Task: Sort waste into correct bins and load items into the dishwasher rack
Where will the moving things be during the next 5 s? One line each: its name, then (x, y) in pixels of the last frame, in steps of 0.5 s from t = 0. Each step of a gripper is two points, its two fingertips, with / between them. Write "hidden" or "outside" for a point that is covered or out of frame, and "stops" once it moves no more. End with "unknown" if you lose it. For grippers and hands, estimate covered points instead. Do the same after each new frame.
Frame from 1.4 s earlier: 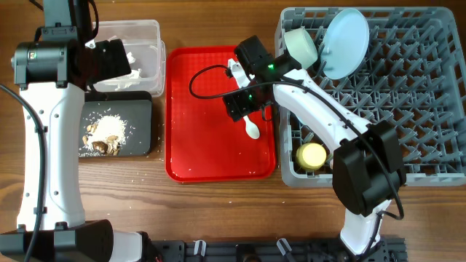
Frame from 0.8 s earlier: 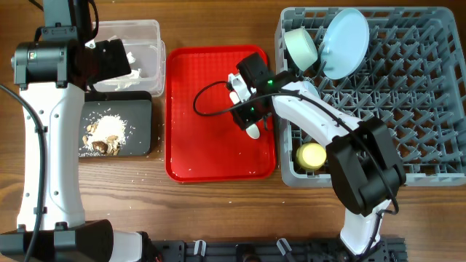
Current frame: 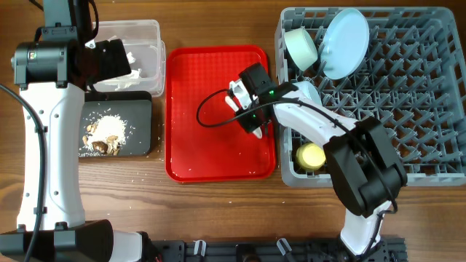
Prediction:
white plastic spoon: (245, 118) (283, 117) (322, 115) (338, 115) stops
robot's left gripper: (73, 71)/(118, 61) (73, 71)/(118, 61) (73, 71)/(118, 61) (73, 71)/(118, 61) (73, 71)/(118, 61) (73, 71)/(118, 61) (73, 71)/(118, 61) (73, 71)/(118, 61) (72, 71)/(118, 61) (66, 69)/(115, 57) (97, 101)/(140, 97)
robot's right gripper: (245, 120)/(246, 119) (309, 74)/(310, 74) (334, 112)/(349, 114) (339, 86)/(381, 91) (361, 88)/(411, 92) (327, 127)/(367, 121) (320, 137)/(357, 132) stops

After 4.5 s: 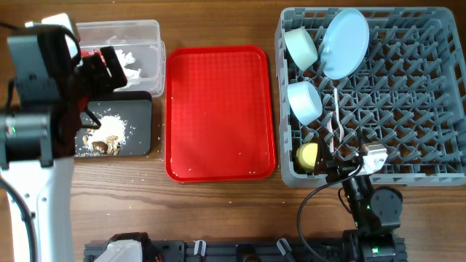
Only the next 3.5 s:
robot's left gripper: (66, 69)/(115, 57) (97, 101)/(140, 97) (105, 129)/(146, 126) (104, 132)/(145, 130) (115, 140)/(153, 137) stops

